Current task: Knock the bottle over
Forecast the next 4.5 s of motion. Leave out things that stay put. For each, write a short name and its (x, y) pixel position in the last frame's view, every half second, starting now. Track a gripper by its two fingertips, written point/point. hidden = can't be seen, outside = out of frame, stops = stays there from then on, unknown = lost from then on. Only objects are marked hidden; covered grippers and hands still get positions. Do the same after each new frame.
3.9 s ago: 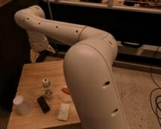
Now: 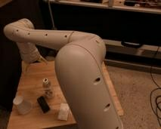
clear plastic bottle: (48, 89) (48, 89) (48, 89) (48, 89) (48, 89) (48, 89) (48, 89) (48, 89) (50, 88) (55, 89)
robot's right gripper: (25, 76)/(44, 65) (26, 77)/(45, 66) (27, 78)/(46, 67) (30, 81)/(48, 71) (31, 83)/(48, 72) (33, 84)/(45, 75) (36, 81)/(38, 79) (36, 83)/(39, 81) (39, 84)/(44, 80) (43, 85)/(45, 83)

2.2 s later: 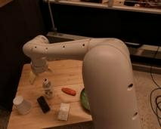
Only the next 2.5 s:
clear plastic bottle: (48, 89) (48, 89) (48, 89) (48, 89) (51, 88) (57, 89)
robot's right gripper: (31, 84)/(47, 73) (34, 82)/(42, 77) (36, 80)/(37, 80) (36, 85)/(42, 81) (40, 83)/(43, 82) (44, 85)/(46, 83)

